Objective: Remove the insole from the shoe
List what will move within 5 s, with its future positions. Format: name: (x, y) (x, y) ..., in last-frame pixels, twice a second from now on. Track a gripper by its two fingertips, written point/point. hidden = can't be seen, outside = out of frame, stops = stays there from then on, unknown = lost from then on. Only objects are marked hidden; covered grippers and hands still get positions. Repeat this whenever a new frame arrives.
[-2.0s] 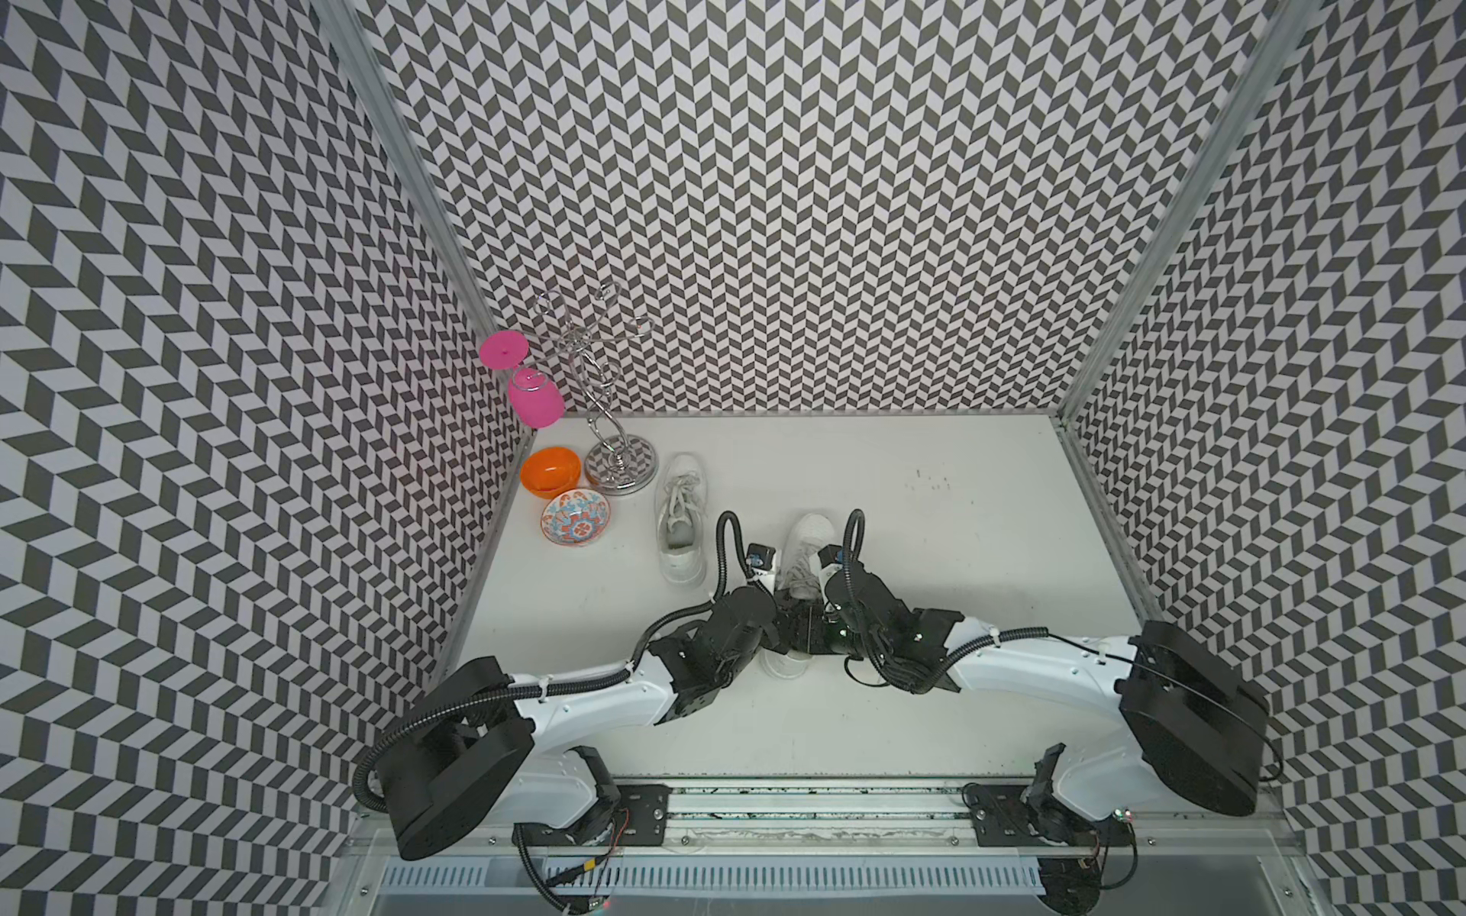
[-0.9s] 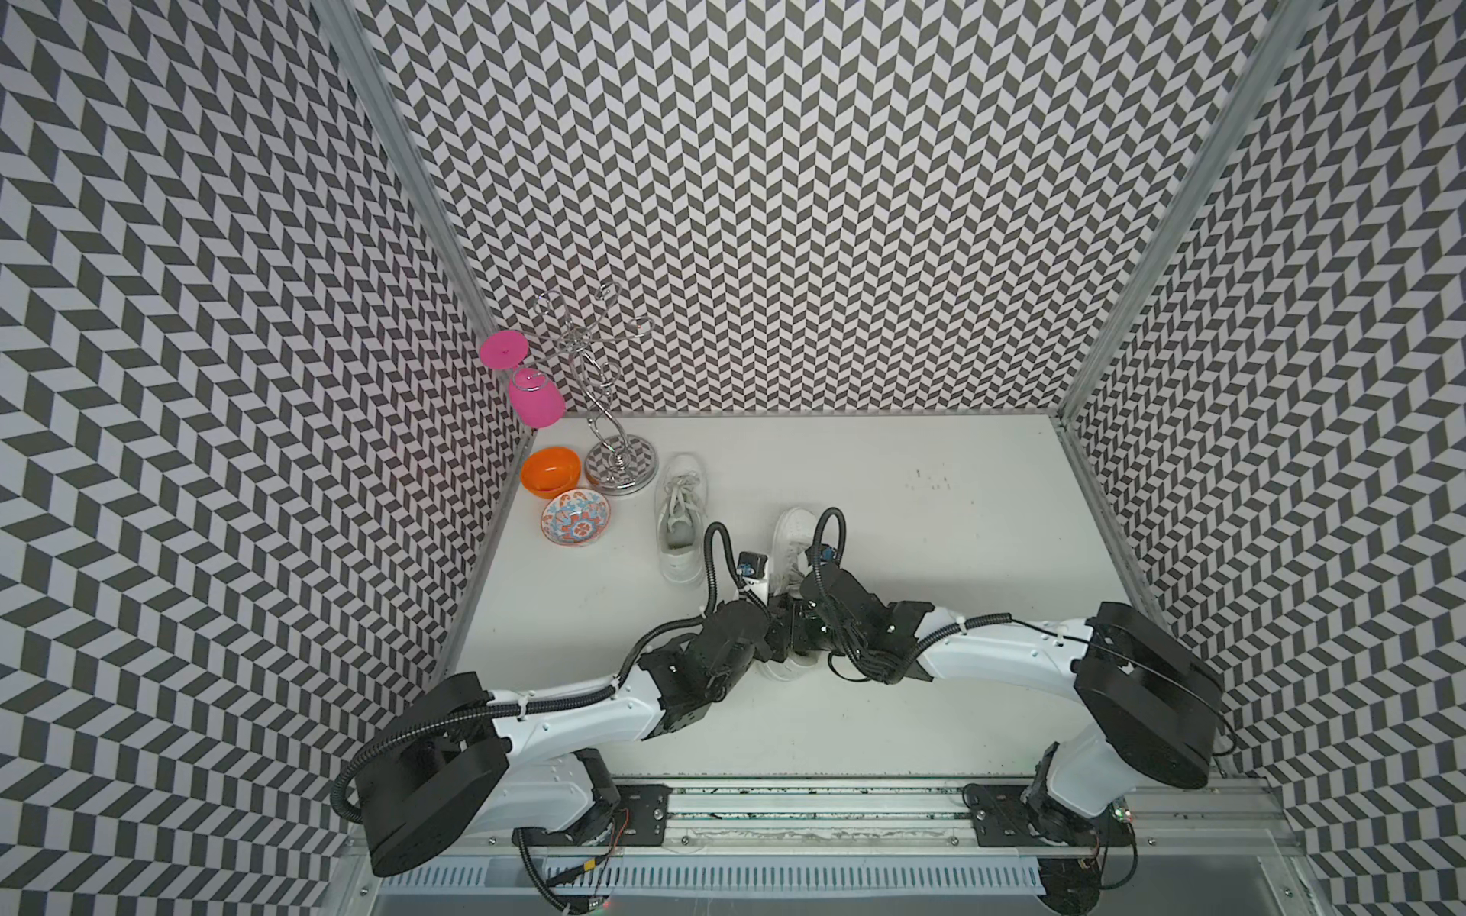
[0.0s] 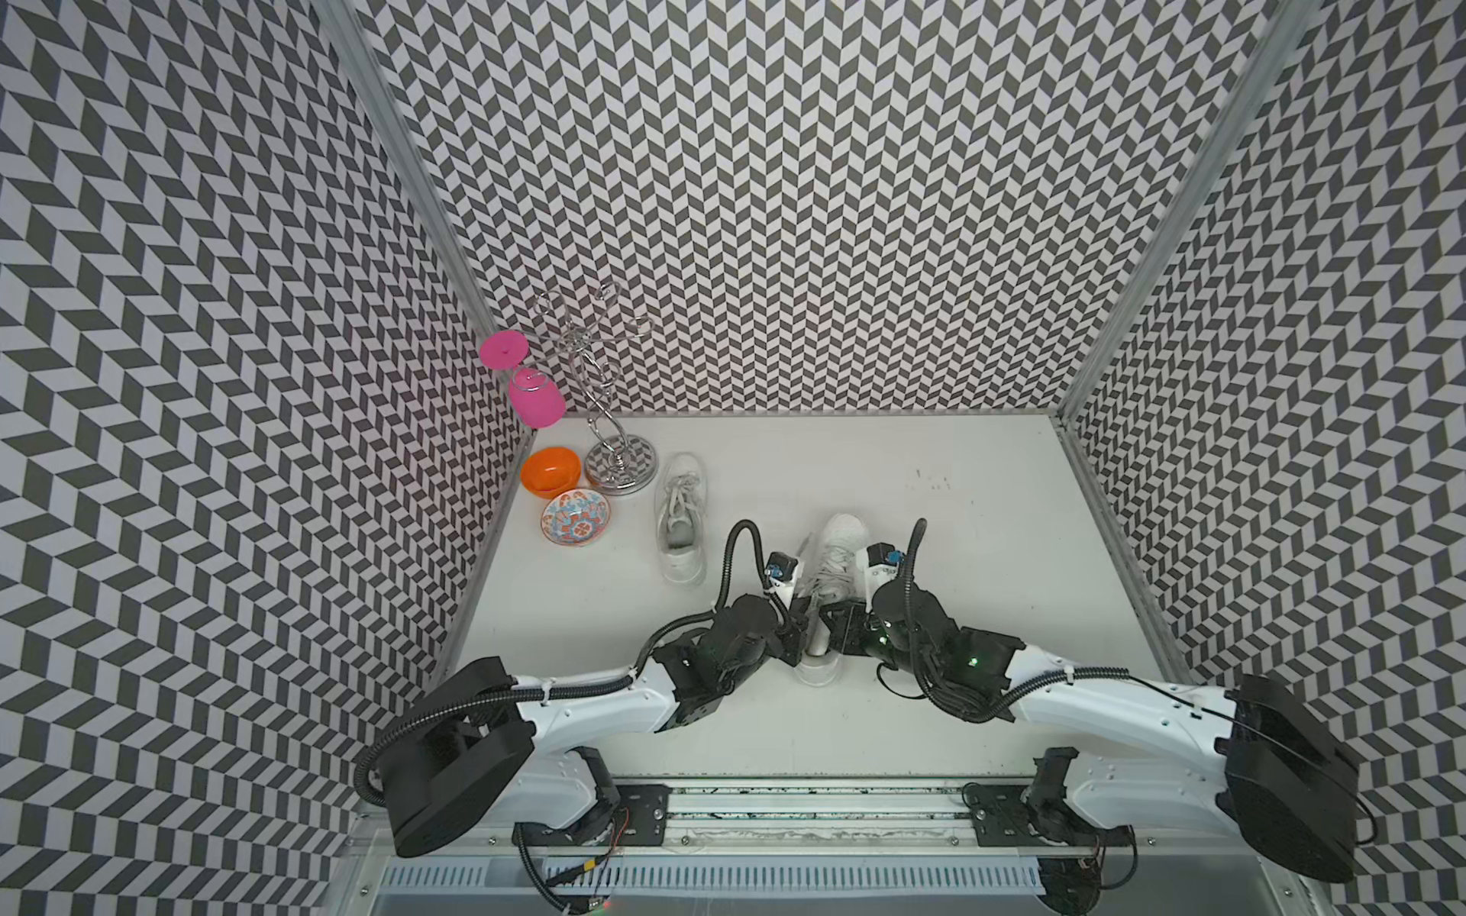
white sneaker: (832, 595) (840, 590) (844, 588) (825, 583) (800, 572) (767, 547) (764, 546) (763, 545) (763, 545) (770, 547) (826, 483)
white insole: (829, 602) (837, 597) (840, 595) (823, 593) (808, 592) (806, 598) (913, 500) (995, 495) (1029, 534) stops
robot's left gripper: (804, 597)/(808, 599) (812, 594)/(816, 596) (818, 583)/(822, 585) (793, 581)/(797, 583) (779, 565)/(783, 566) (745, 543)/(749, 543) (740, 534)/(744, 533) (743, 540)/(746, 540) (744, 541)/(748, 541) (751, 542)/(755, 541) (813, 467)/(817, 467)
robot's right gripper: (821, 609)/(823, 609) (828, 599)/(829, 599) (840, 590)/(842, 590) (800, 611)/(802, 610) (791, 610)/(792, 609) (808, 597)/(809, 596) (888, 520)/(889, 520) (984, 517)/(986, 518) (1008, 552)/(1010, 553) (986, 544)/(1025, 560) (986, 511)/(1038, 537)

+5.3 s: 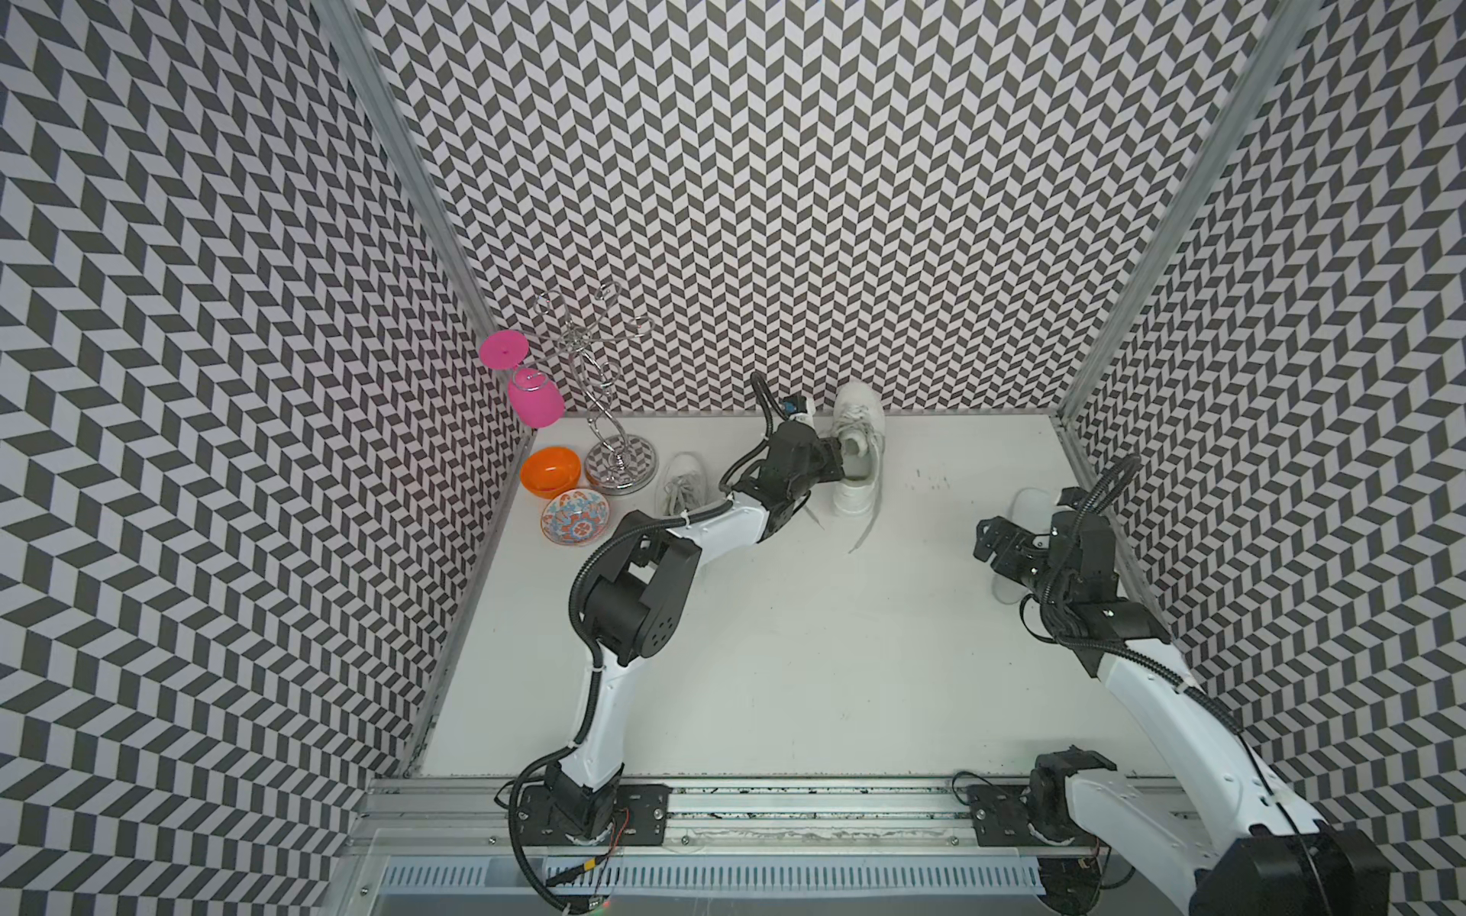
white sneaker: (683, 515) (683, 515) (683, 515) (683, 515) (683, 515) (683, 515) (691, 517) (755, 537) (806, 563) stops
robot's left gripper: (838, 442)/(841, 441) (854, 442)/(857, 442) (842, 436)/(868, 434) (759, 427)/(801, 423) (640, 504)/(671, 492) (655, 536)/(677, 526) (665, 536)/(672, 533) (726, 549)/(729, 549) (770, 566)/(774, 567) stops
robot's right gripper: (980, 525)/(1030, 549) (981, 528)/(1030, 552) (983, 527)/(1031, 551) (969, 528)/(1014, 550) (918, 540)/(962, 553) (912, 541)/(957, 554) (912, 540)/(957, 553) (901, 557)/(945, 562) (859, 589)/(901, 583) (852, 587)/(892, 580) (830, 578)/(859, 570)

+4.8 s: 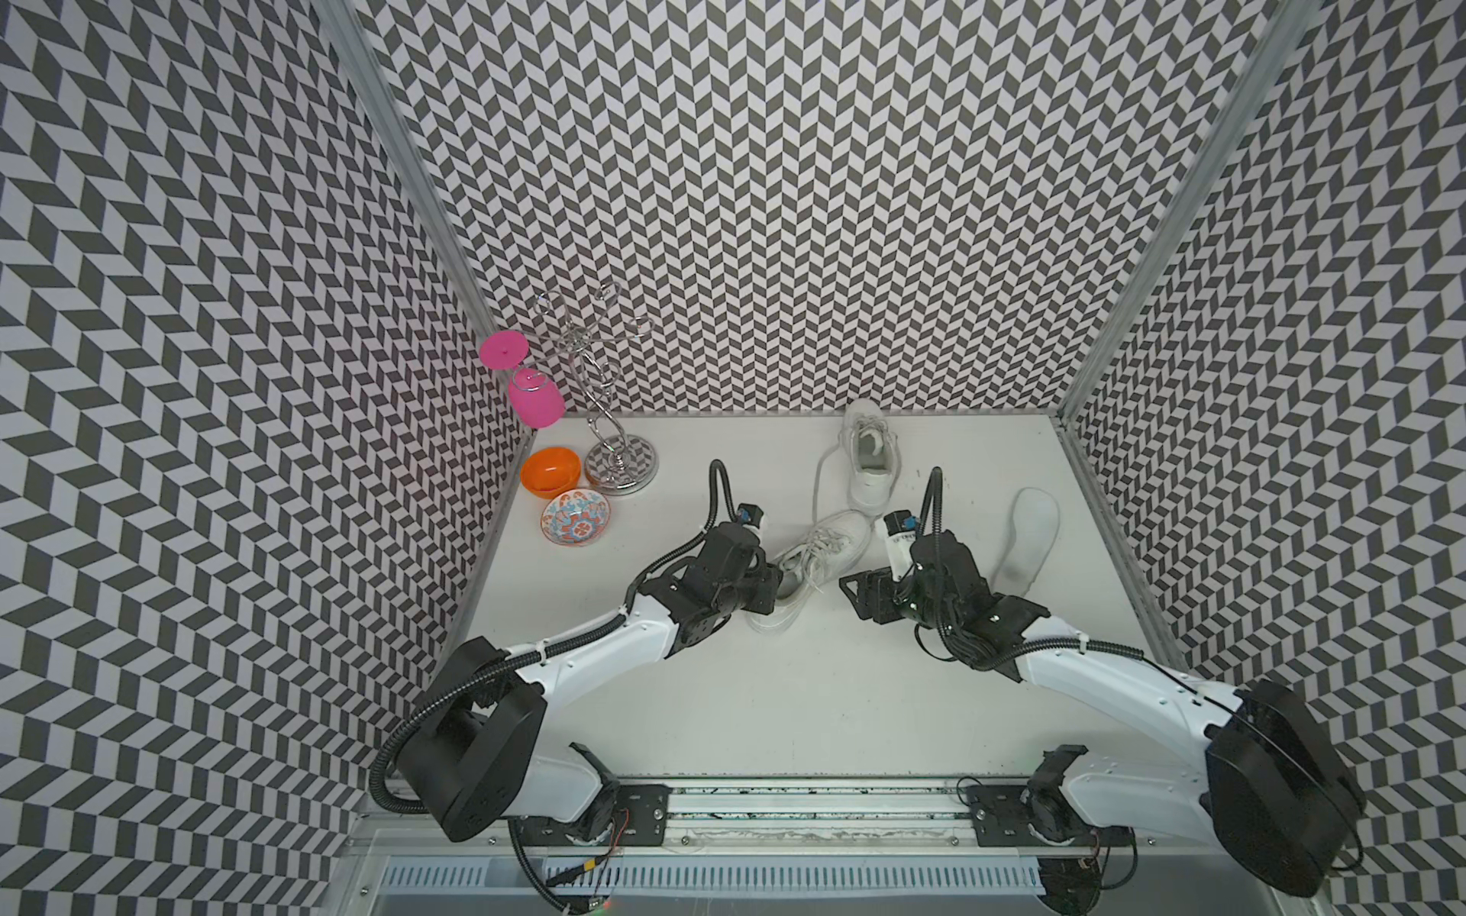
robot's left gripper: (761, 572)/(783, 577) (766, 570)/(780, 572) (771, 567)/(782, 569) (774, 567)/(780, 568) (771, 566)/(781, 568) (771, 566)/(782, 568) (774, 566)/(778, 567) (770, 564)/(774, 565) (754, 560)/(758, 560) (762, 564)/(766, 565) (767, 571)/(771, 572)
robot's right gripper: (839, 584)/(872, 576) (822, 576)/(846, 568) (819, 568)/(838, 562) (807, 558)/(822, 554) (807, 555)/(822, 550) (812, 549)/(814, 549) (828, 550)/(830, 550) (847, 548)/(849, 548) (905, 538)/(907, 538) (910, 540)/(912, 540) (874, 540)/(910, 540)

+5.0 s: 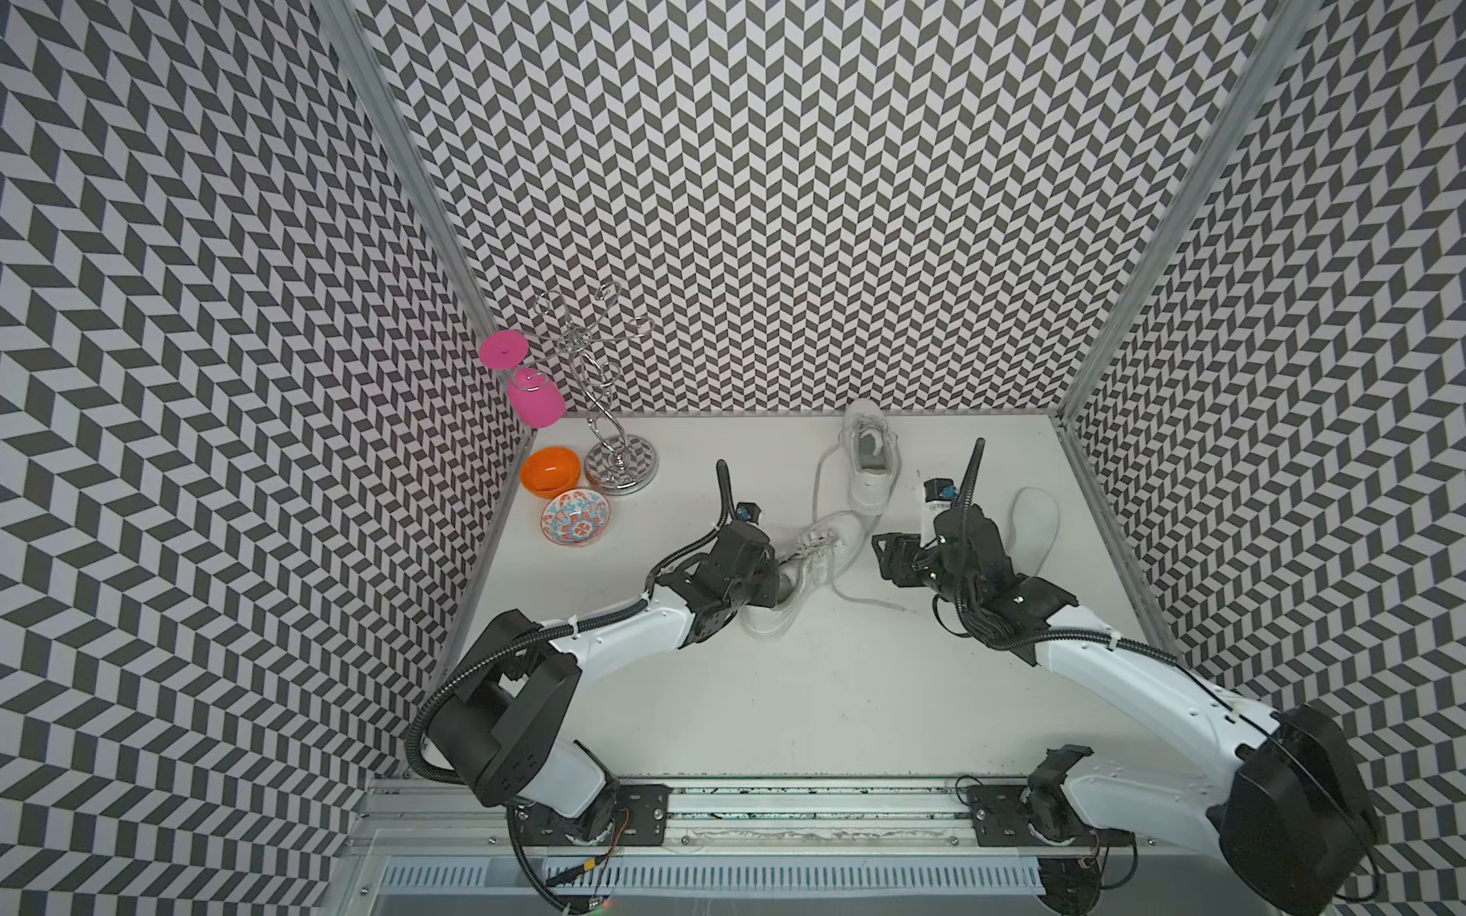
robot's right gripper: (871, 541)/(906, 540) (819, 572)/(844, 568) (810, 572)/(826, 569) (810, 571)/(821, 568) (804, 572)/(814, 568) (808, 571)/(809, 570) (818, 568)/(820, 568) (866, 568)/(868, 568) (929, 549)/(931, 550) (899, 554)/(931, 558) (838, 557)/(882, 547)

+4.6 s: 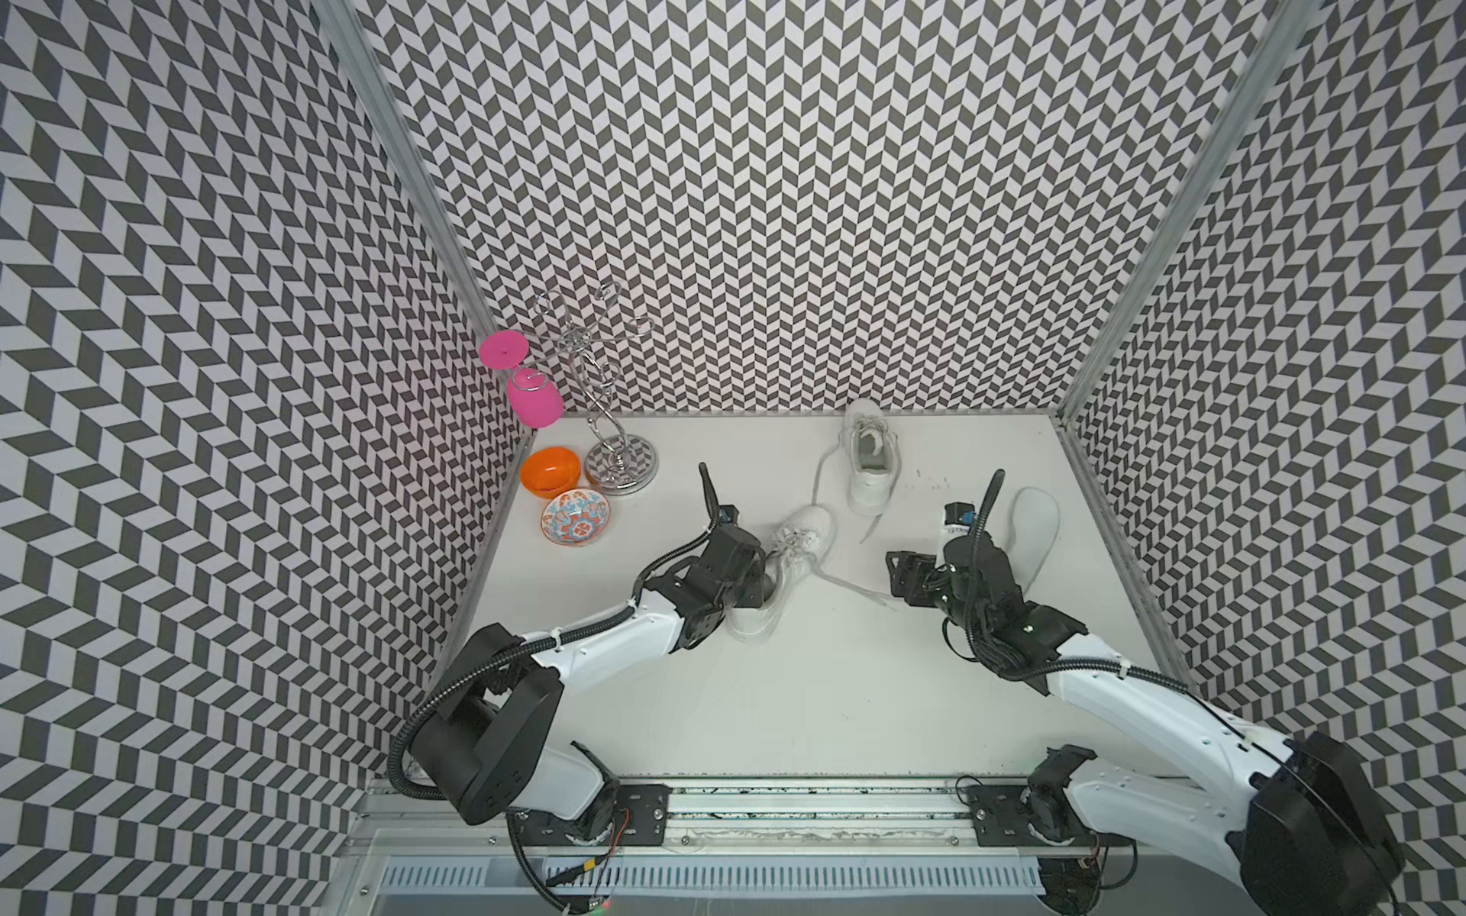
white sneaker: (781, 568) (809, 583) (822, 589) (824, 591) (825, 591) (825, 591) (826, 593) (830, 597) (832, 600) (822, 598) (811, 590)
robot's left gripper: (745, 572)/(749, 572) (770, 584)/(774, 584) (786, 585)/(790, 587) (788, 589)/(792, 591) (788, 589)/(792, 590) (786, 588)/(790, 590) (787, 590)/(790, 592) (794, 590)/(799, 592) (795, 593)/(799, 594) (788, 595)/(792, 597) (761, 586)/(765, 587)
robot's right gripper: (889, 555)/(930, 559) (827, 564)/(871, 551) (823, 581)/(863, 565) (836, 571)/(870, 560) (847, 564)/(884, 553) (833, 577)/(868, 562) (836, 572)/(867, 561) (861, 552)/(891, 547) (920, 510)/(962, 516) (947, 488)/(998, 504) (861, 544)/(905, 547)

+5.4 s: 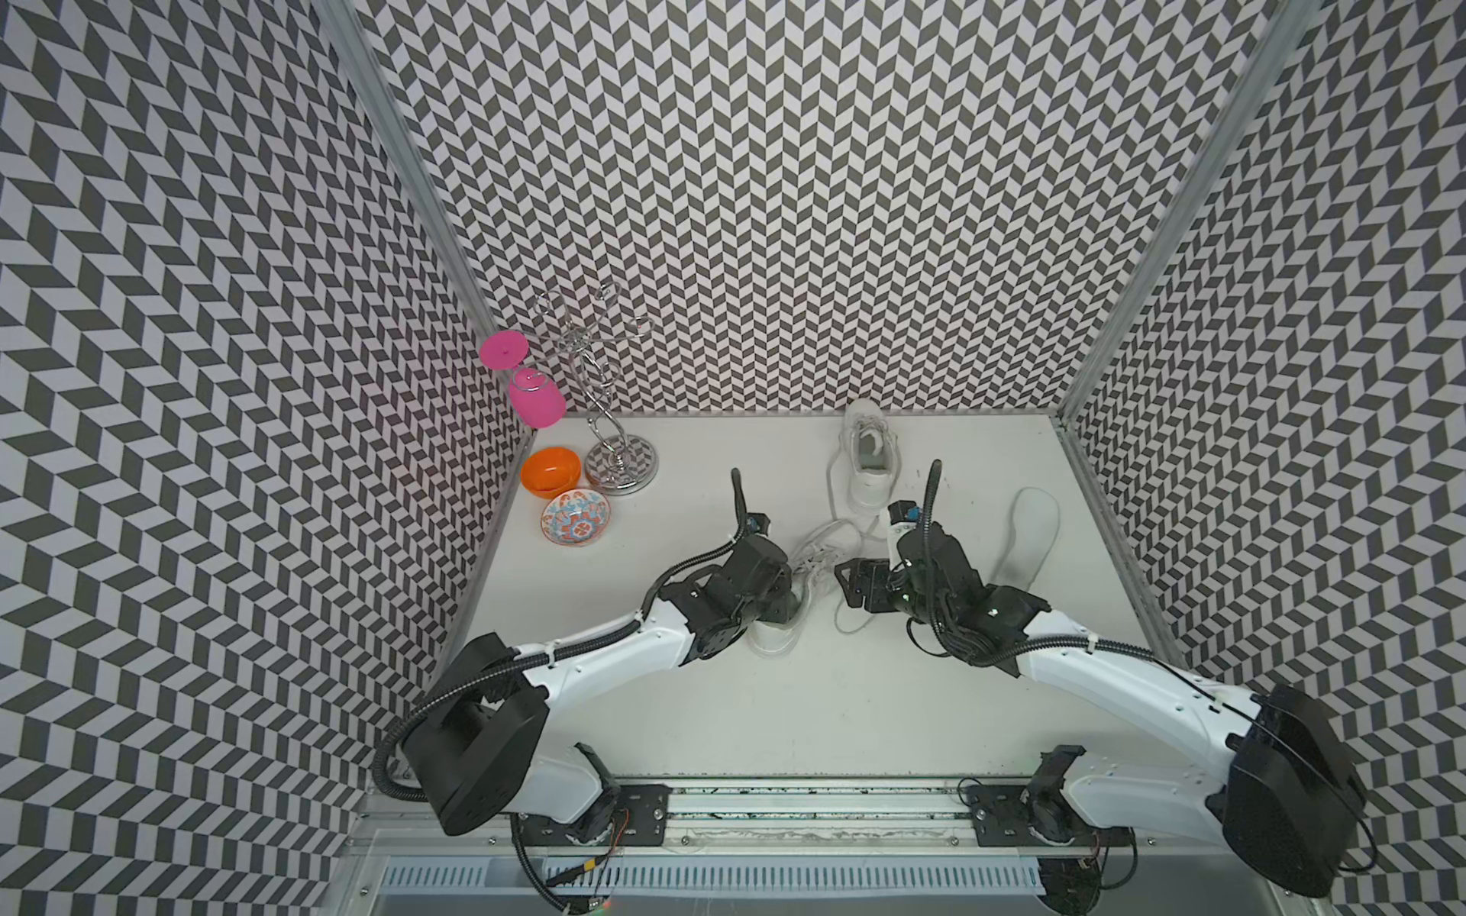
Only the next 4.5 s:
robot's right gripper: (835, 570)/(877, 569) (808, 582)/(849, 579) (798, 588)/(829, 585) (813, 585)/(822, 584) (826, 585)/(833, 585) (832, 581)/(845, 580) (826, 575)/(839, 574) (838, 572)/(850, 572) (828, 582)/(856, 574) (805, 608)/(848, 581)

